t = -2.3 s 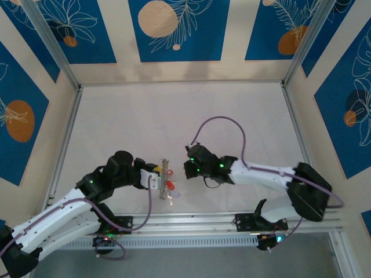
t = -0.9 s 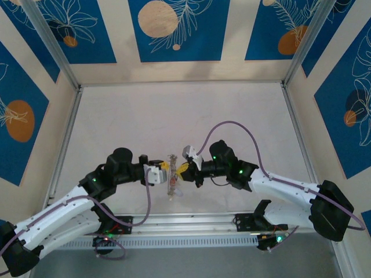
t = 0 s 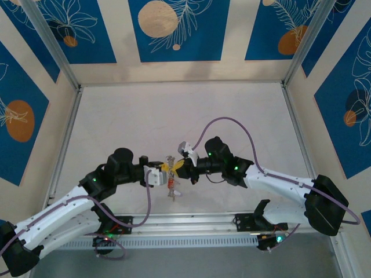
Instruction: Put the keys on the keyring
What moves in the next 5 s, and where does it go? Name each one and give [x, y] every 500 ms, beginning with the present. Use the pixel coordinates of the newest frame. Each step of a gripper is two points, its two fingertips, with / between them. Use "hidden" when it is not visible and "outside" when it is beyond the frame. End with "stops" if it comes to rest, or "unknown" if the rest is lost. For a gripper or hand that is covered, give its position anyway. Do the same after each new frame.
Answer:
key with black tag: [172, 172] [171, 172] [170, 171] [172, 168] [176, 166] [185, 165] [196, 168] [197, 170] hidden hidden hidden
robot's right gripper: [172, 170]/[172, 169] [172, 169]/[172, 169] [171, 167]/[171, 167] [171, 165]/[172, 165] [173, 161]/[173, 161] [187, 158]/[188, 158] [198, 166]/[198, 166] [198, 167]/[199, 167] [196, 167]/[198, 166] [193, 162]/[196, 159] [180, 177]/[180, 171]

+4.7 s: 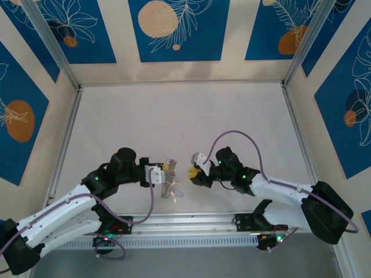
large metal keyring with tagged keys: [169, 179] [169, 179] [169, 179] [168, 179] [168, 179] [169, 180] [170, 180] [171, 181] [172, 181] [185, 171] [206, 156]
robot's left gripper: [168, 169]/[168, 169] [168, 168]/[168, 168] [168, 169]/[168, 169] [168, 169]/[168, 169] [168, 169]/[168, 169] [165, 166]/[166, 173] [167, 168]/[167, 172] [169, 172]/[169, 172] [171, 172]/[171, 172] [172, 156]/[174, 171] [172, 128]/[185, 149]
robot's right gripper: [188, 175]/[190, 170] [177, 176]/[177, 169] [171, 176]/[172, 169] [170, 174]/[171, 167] [169, 170]/[169, 169] [170, 171]/[170, 170] [170, 172]/[170, 171] [171, 172]/[171, 171] [172, 173]/[172, 170] [180, 171]/[180, 171] [206, 154]/[206, 153]

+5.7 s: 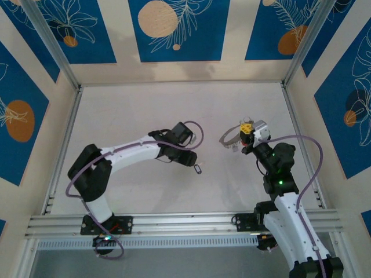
large metal keyring with tagged keys: [237, 134] [238, 135] [238, 135] [237, 137] [236, 137] [236, 137] [234, 138] [232, 139] [222, 144] [198, 161] [188, 180]
key with black tag: [198, 169] [198, 169] [198, 169] [198, 169] [198, 169] [197, 170] [195, 169] [193, 169] hidden [173, 157] [174, 161]
robot's left gripper: [183, 157]/[193, 161] [192, 163]/[197, 165] [193, 165]/[197, 167] [194, 165]/[194, 165] [192, 164]/[194, 166] [192, 165]/[194, 167] [192, 166]/[193, 167] [194, 167]/[194, 167] [178, 151]/[178, 151] [169, 151]/[169, 151] [173, 160]/[173, 160]
robot's right gripper: [242, 125]/[242, 124] [242, 125]/[242, 125] [244, 124]/[244, 124] [244, 124]/[244, 124] [243, 124]/[243, 124] [243, 124]/[243, 124] [243, 124]/[243, 124] [242, 125]/[243, 124] [231, 131]/[231, 131] [203, 152]/[203, 151] [188, 171]/[188, 170]

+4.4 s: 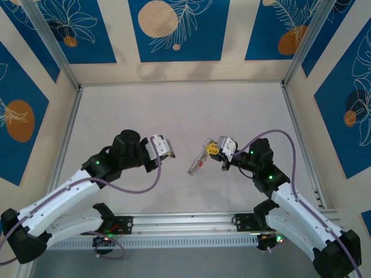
large metal keyring with tagged keys: [201, 157] [188, 180] [184, 181] [180, 183] [180, 182] [180, 182] [180, 181] [181, 181] [181, 181] [180, 180] [179, 179]
key with black tag: [173, 156] [174, 160] [175, 165] [177, 170] stops
robot's left gripper: [169, 150]/[169, 150] [172, 159]/[172, 159] [175, 165]/[175, 165] [175, 168]/[175, 168] [175, 169]/[175, 169] [175, 170]/[175, 170] [174, 170]/[174, 170] [174, 173]/[174, 173] [173, 164]/[174, 172] [175, 163]/[176, 171] [177, 168]/[177, 169]
robot's right gripper: [207, 147]/[207, 147] [189, 169]/[189, 168] [184, 170]/[183, 170] [181, 172]/[181, 172] [180, 172]/[180, 171] [181, 170]/[181, 169] stops

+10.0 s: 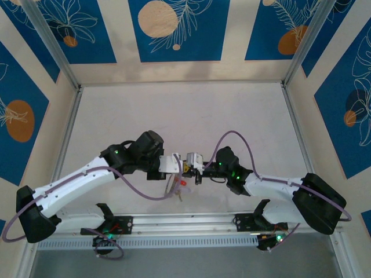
robot's left gripper: [173, 168]/[173, 168] [173, 165]/[173, 168] [174, 163]/[175, 167] [173, 162]/[173, 169] [175, 166]/[175, 166] [176, 167]/[176, 167] [178, 167]/[178, 167] [174, 163]/[175, 171] [176, 162]/[177, 170] [177, 162]/[178, 170] [179, 170]/[179, 170]
robot's right gripper: [175, 168]/[175, 168] [177, 167]/[177, 166] [179, 166]/[179, 165] [179, 166]/[179, 165] [179, 167]/[179, 166] [179, 166]/[179, 166] [181, 163]/[181, 162] [181, 161]/[182, 161] [181, 166]/[181, 165] [181, 168]/[181, 167] [180, 169]/[180, 169]

